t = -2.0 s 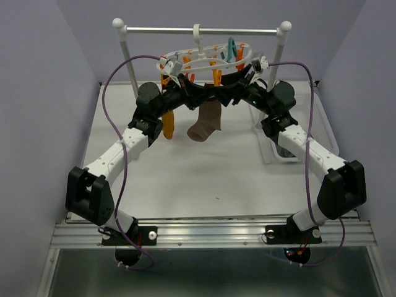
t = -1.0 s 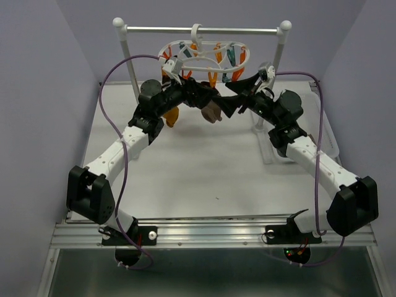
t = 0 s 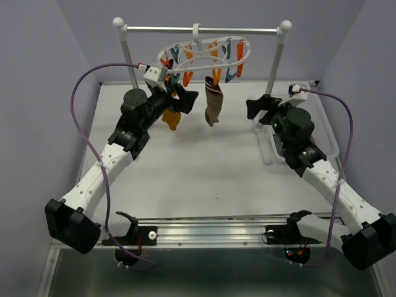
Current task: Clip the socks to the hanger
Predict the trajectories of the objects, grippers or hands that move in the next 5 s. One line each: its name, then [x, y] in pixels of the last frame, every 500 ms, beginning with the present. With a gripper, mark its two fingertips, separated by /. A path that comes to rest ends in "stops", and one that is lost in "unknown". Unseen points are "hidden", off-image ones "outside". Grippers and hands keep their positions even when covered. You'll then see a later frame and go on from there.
brown sock with striped cuff: [213, 101] [210, 103] [200, 106] [195, 105] [191, 106] [187, 109] [191, 111] [195, 112] [196, 110] stops
mustard sock with striped cuff: [171, 102] [170, 99] [173, 84] [173, 78] [175, 74] [178, 73] [175, 83] [174, 88] [172, 87] [170, 87] [166, 85]
mustard sock with striped cuff: [174, 99] [171, 96] [180, 81] [182, 73] [188, 71] [192, 73] [186, 80] [187, 82] [184, 81] [183, 80] [180, 79]
robot's left gripper: [178, 86]/[197, 92] [174, 80]/[194, 82] [157, 67]/[177, 64] [156, 58]/[176, 55] [151, 55]/[171, 51] [150, 57]/[171, 52] [142, 61]/[165, 61] [148, 81]/[169, 85] [187, 103]/[206, 114] [184, 99]/[205, 103] [191, 90]/[194, 90]
robot's right gripper: [249, 99]/[269, 102] [263, 103]/[285, 110] [267, 103]/[288, 111] [267, 103]/[288, 111] [251, 103]/[273, 102] [242, 105]/[262, 101] [241, 105]/[260, 101] [259, 101]/[280, 107] [266, 102]/[286, 110] [267, 101]/[287, 109] [269, 100]/[289, 109]

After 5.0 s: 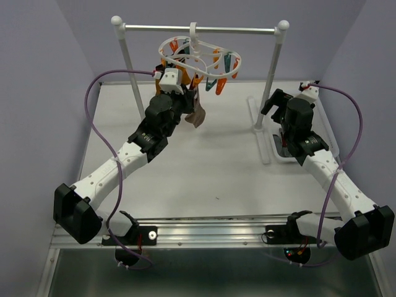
white clip hanger with colored pegs: [200, 59] [196, 62] [186, 61] [181, 61] [183, 61] [187, 61] stops
brown sock with striped cuff: [196, 107] [184, 108] [171, 107] [166, 106] [175, 110] [178, 111] [181, 111] [184, 111] [187, 111] [183, 112] [181, 112]
mustard sock with striped cuff: [166, 85] [175, 80] [189, 83] [185, 82] [189, 80] [175, 82] [164, 84] [161, 87] [159, 88] [162, 87] [164, 85]
mustard sock with striped cuff: [180, 79] [190, 76] [200, 79] [197, 77] [201, 77] [191, 78] [182, 79] [177, 82] [173, 83] [176, 80] [183, 79]
robot's left gripper: [191, 90]/[194, 90] [173, 89]/[173, 89] [156, 87]/[156, 87] [155, 88]/[155, 88] [148, 94]/[167, 91] [142, 100]/[165, 97] [137, 104]/[160, 102] [139, 105]/[162, 103] [140, 102]/[164, 101] [139, 101]/[162, 100] [137, 100]/[161, 98]
robot's right gripper: [269, 100]/[289, 109] [269, 101]/[290, 109] [269, 101]/[291, 109] [269, 101]/[290, 109] [269, 101]/[290, 109] [269, 101]/[290, 109] [254, 103]/[275, 105] [269, 94]/[290, 102] [296, 103]/[315, 116] [301, 107]/[320, 122] [299, 132]/[316, 144]

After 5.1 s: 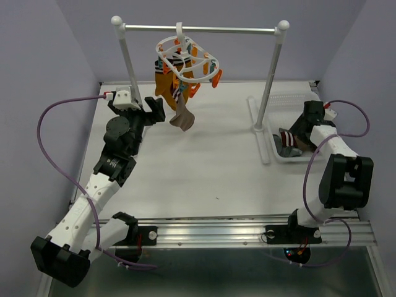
white clip hanger with colored pegs: [187, 61] [187, 61] [186, 61] [185, 62] [185, 62] [184, 61] [184, 61] [184, 59] [184, 58] [179, 58] [174, 58]
brown sock with striped cuff: [181, 113] [179, 112] [177, 111] [176, 109] [174, 107] [173, 104] [172, 102] [172, 102] [172, 101] [168, 103] [164, 104]
brown sock with striped cuff: [299, 141] [298, 138] [293, 132] [274, 115] [245, 122] [237, 122] [229, 116] [224, 123] [219, 129] [210, 131] [202, 133]
mustard sock with striped cuff: [165, 85] [169, 84] [174, 82] [179, 83] [183, 83] [182, 81] [181, 79] [179, 79] [178, 78] [175, 72] [173, 66]
mustard sock with striped cuff: [184, 79] [188, 79] [191, 79] [192, 79] [194, 79] [193, 77] [193, 75] [192, 74] [192, 73] [191, 68] [191, 64]
robot's left gripper: [137, 100]/[161, 98] [136, 100]/[160, 98] [136, 100]/[160, 98] [159, 109]/[179, 120] [201, 121]/[208, 145] [222, 121]/[227, 137] [221, 121]/[227, 137] [226, 127]/[227, 129] [226, 128]/[226, 128] [216, 124]/[216, 124] [214, 124]/[214, 124]
robot's right gripper: [298, 135]/[314, 147] [302, 145]/[304, 147] [311, 128]/[311, 128] [305, 102]/[305, 102] [252, 120]/[252, 120] [237, 124]/[237, 124] [237, 114]/[237, 114] [237, 112]/[237, 112] [234, 115]/[248, 109] [240, 126]/[248, 103] [232, 142]/[230, 117]

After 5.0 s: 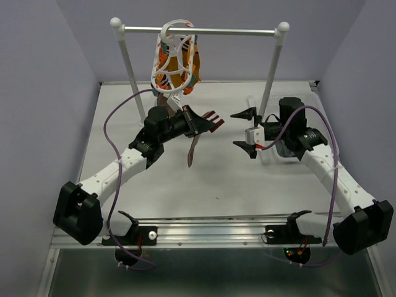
white clip hanger with colored pegs: [174, 58] [174, 58] [174, 59] [172, 67] [169, 76] [165, 73] [160, 70] [161, 69] stops
brown sock with striped cuff: [164, 104] [164, 104] [164, 104] [162, 113] [160, 123] [156, 123] [153, 122] [151, 117] [151, 113] [153, 114] [156, 115]
brown sock with striped cuff: [202, 133] [204, 132] [205, 131] [209, 139] [214, 148] [213, 151] [211, 152] [210, 153] [209, 151] [209, 144] [209, 143]
mustard sock with striped cuff: [173, 66] [174, 67] [174, 67] [162, 79] [149, 92] [155, 92] [165, 93] [168, 86] [168, 82] [165, 83] [164, 86]
mustard sock with striped cuff: [191, 64] [191, 65] [191, 66] [182, 78] [171, 91] [174, 89] [177, 89] [182, 84] [183, 81] [181, 83] [180, 85]
white drying rack: [200, 90] [200, 90] [200, 90] [198, 94] [196, 99] stops
robot's left gripper: [214, 124]/[214, 124] [215, 125]/[215, 125] [216, 126]/[216, 126] [205, 130]/[217, 135] [190, 133]/[203, 149] [182, 125]/[200, 136] [186, 108]/[204, 116] [187, 131]/[203, 131] [182, 138]/[197, 150] [184, 135]/[199, 148] [197, 127]/[212, 144]
robot's right gripper: [232, 142]/[230, 117] [218, 142]/[215, 122] [215, 124]/[215, 124] [219, 123]/[219, 123] [221, 128]/[221, 128] [220, 127]/[220, 127] [220, 129]/[220, 129] [220, 133]/[220, 133] [220, 134]/[220, 134] [219, 130]/[219, 130] [217, 125]/[217, 125]

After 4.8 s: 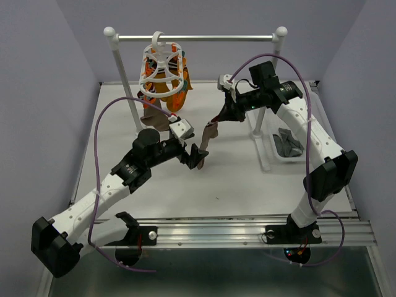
white clip hanger with colored pegs: [162, 70] [166, 69] stops
brown sock with striped cuff: [154, 114] [160, 116] [158, 116] [165, 117] [170, 118] [166, 118] hidden hidden hidden hidden hidden
brown sock with striped cuff: [208, 139] [210, 152] [209, 150] [197, 145] [186, 139] [182, 127] [182, 121] [186, 118] [189, 118] stops
mustard sock with striped cuff: [163, 84] [166, 92] [150, 93] [147, 96] [144, 98] [146, 94] stops
mustard sock with striped cuff: [179, 84] [182, 87] [169, 88] [164, 91] [160, 92] [161, 88] [166, 86] [169, 86] [170, 85] [168, 86] [165, 85]
robot's left gripper: [194, 134]/[208, 152] [201, 123]/[216, 140] [215, 129]/[217, 132] [206, 132]/[206, 132] [180, 120]/[180, 120] [177, 109]/[177, 109] [182, 103]/[182, 103] [186, 98]/[186, 98] stops
robot's right gripper: [216, 119]/[216, 119] [219, 130]/[219, 130] [218, 131]/[218, 131] [218, 139]/[216, 125] [214, 119]/[223, 99] [209, 104]/[221, 88] [206, 102]/[216, 88] [200, 91]/[212, 81] [191, 87]/[203, 79] [192, 79]/[204, 74] [193, 80]/[201, 77]

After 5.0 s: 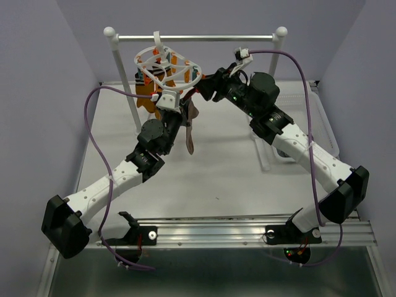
white clip hanger with colored pegs: [168, 69] [168, 69] [170, 70] [172, 71] [180, 73] [182, 73] [183, 73] [184, 73] [185, 73] [186, 73] [181, 72]
brown sock with striped cuff: [191, 118] [189, 117] [190, 127] [191, 136] [191, 138] [190, 137] [192, 140] [192, 139] [193, 139] [194, 139] [192, 136]
mustard sock with striped cuff: [146, 92] [145, 93] [152, 90] [159, 87] [172, 86] [170, 83] [175, 82] [177, 82] [178, 82] [180, 82] [177, 83]
mustard sock with striped cuff: [165, 85] [161, 86] [169, 84] [177, 83] [189, 83] [187, 83] [193, 83] stops
robot's left gripper: [188, 98]/[188, 98] [188, 98]/[188, 98] [191, 106]/[191, 106] [191, 115]/[191, 115] [194, 118]/[194, 118] [194, 119]/[194, 119] [195, 120]/[195, 120] [197, 120]/[197, 120] [196, 120]/[196, 120] [197, 119]/[197, 119] [194, 115]/[195, 116]
robot's right gripper: [193, 80]/[201, 77] [195, 79]/[200, 77] [192, 83]/[196, 79] [188, 95]/[191, 90] [188, 101]/[190, 96] [191, 102]/[193, 97] [191, 104]/[192, 99] [191, 106]/[192, 100] [193, 107]/[193, 102] [194, 107]/[194, 101] [194, 113]/[195, 98]

